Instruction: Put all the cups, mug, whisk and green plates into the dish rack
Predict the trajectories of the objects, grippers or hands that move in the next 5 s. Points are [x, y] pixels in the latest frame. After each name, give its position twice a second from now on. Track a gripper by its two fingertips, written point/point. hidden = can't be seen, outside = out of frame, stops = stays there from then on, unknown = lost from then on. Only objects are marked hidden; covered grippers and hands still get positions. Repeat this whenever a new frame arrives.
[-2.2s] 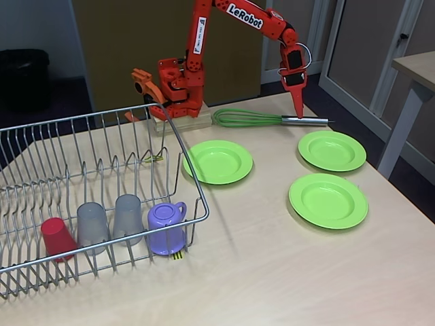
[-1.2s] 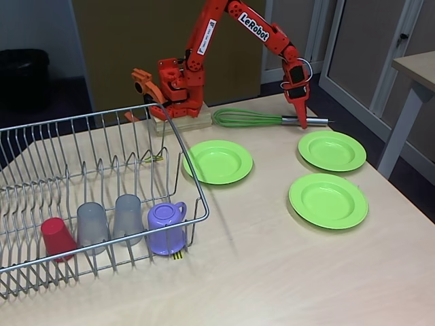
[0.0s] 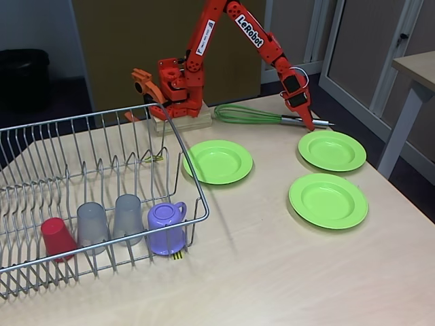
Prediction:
green whisk with steel handle: [270, 117] [271, 120] [272, 117] [274, 113] [275, 109] [275, 104] [231, 110] [150, 124] [80, 159] [62, 193] [65, 216]
gripper: [313, 119]/[314, 128] [306, 131]/[309, 140] [301, 134]/[301, 136] [309, 115]/[309, 117] [318, 101]/[319, 102] [320, 90]/[322, 91] [295, 92]/[298, 93] [209, 111]/[211, 112] [138, 153]/[139, 155] [125, 182]/[126, 185] [128, 195]/[129, 199]

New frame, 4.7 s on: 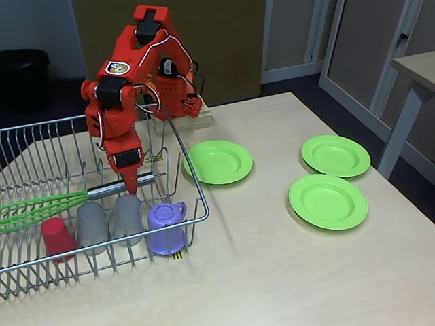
green whisk with steel handle: [61, 202] [68, 225] [71, 234] stops
green plate: [218, 162] [218, 162] [218, 162] [218, 162] [218, 162] [218, 162] [219, 163] [222, 163] [226, 160] [233, 152] [239, 142]
red cup: [58, 240] [58, 250] [58, 254] stops
translucent grey cup: [93, 228] [87, 238] [85, 242] stops
translucent grey cup: [128, 220] [124, 230] [122, 234] stops
gripper: [125, 188]/[126, 190] [127, 199]/[132, 212] [127, 191]/[132, 205] [146, 154]/[154, 162] [211, 148]/[222, 160] [218, 163]/[232, 182] [221, 172]/[231, 191] [221, 189]/[222, 194] [229, 176]/[230, 179] [246, 157]/[246, 158] [250, 134]/[250, 134]

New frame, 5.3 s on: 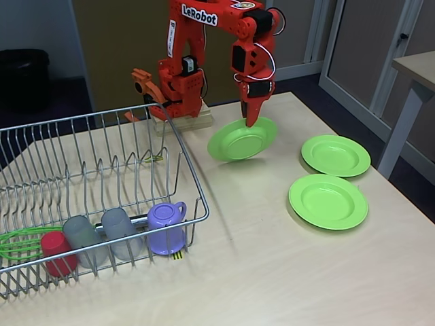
green plate: [243, 139] [249, 156] [252, 176] [252, 176] [252, 176] [253, 175] [243, 162] [251, 158] [261, 146] [205, 123] [123, 126]
gripper: [249, 125]/[249, 125] [265, 95]/[265, 95] [266, 102]/[266, 102] [257, 166]/[267, 179] [254, 192]/[261, 208] [252, 199]/[253, 203] [250, 173]/[251, 175] [262, 149]/[262, 149] [267, 123]/[267, 123] [229, 89]/[229, 89] [106, 96]/[106, 96]

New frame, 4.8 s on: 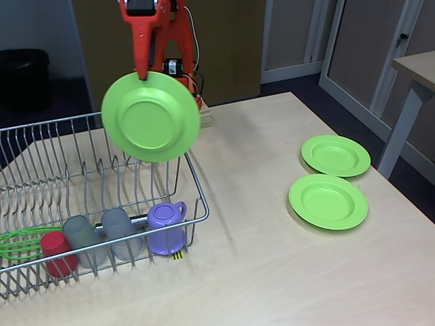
green plate: [151, 117] [81, 139] [76, 164] [90, 176] [98, 178] [89, 173] [75, 173] [86, 174] [86, 177] stops
gripper: [152, 83]/[152, 83] [75, 109]/[75, 109] [67, 130]/[67, 130] [78, 148]/[78, 148] [88, 147]/[88, 147] [81, 142]/[81, 142] [71, 139]/[70, 139] [87, 130]/[78, 129] [178, 137]/[177, 137] [258, 146]/[267, 147] [272, 158]/[296, 167]

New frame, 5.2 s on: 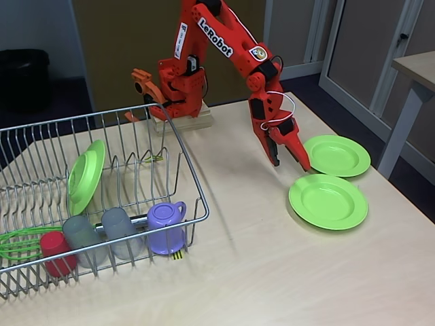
green plate: [328, 202] [328, 202] [338, 210] [332, 206] [313, 200] [292, 176] [264, 146] [212, 131] [147, 147] [122, 157] [119, 164]
gripper: [279, 166]/[305, 175] [299, 187]/[323, 195] [299, 201]/[301, 203] [303, 191]/[304, 192] [303, 171]/[304, 171] [300, 147]/[300, 147] [274, 120]/[274, 120] [210, 91]/[210, 91] [148, 118]/[148, 118] [128, 128]/[128, 128] [125, 134]/[125, 134]

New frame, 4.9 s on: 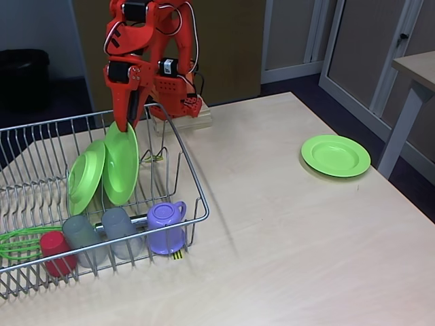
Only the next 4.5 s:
green plate: [120, 163] [114, 167] [111, 169] [111, 165] [111, 158] [111, 164] [107, 170] stops
gripper: [127, 133]/[127, 133] [113, 133]/[113, 133] [102, 136]/[102, 136] [113, 132]/[113, 132] [126, 125]/[119, 126] [119, 129]/[113, 130] [106, 127]/[93, 130] [178, 118]/[176, 119] [264, 126]/[268, 128] [288, 136]/[304, 144]

